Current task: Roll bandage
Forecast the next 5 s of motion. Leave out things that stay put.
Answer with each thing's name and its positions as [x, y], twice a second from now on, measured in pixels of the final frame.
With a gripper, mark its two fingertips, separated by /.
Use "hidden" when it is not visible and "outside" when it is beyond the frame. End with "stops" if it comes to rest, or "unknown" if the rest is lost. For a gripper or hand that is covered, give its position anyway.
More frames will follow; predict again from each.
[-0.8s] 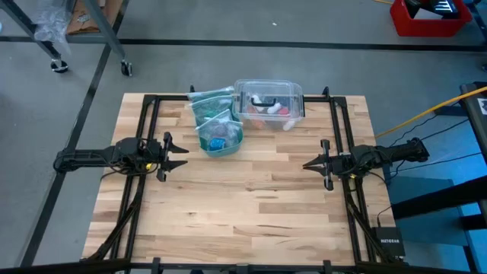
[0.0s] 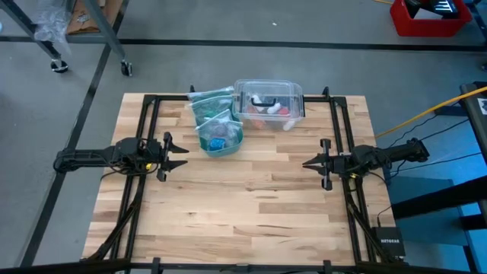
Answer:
robot's right gripper: [302, 167]/[302, 165] [316, 193]/[315, 191] [308, 182]/[307, 180] [300, 163]/[300, 162] [298, 160]/[298, 159] [302, 156]/[302, 155] [302, 145]/[302, 143] stops

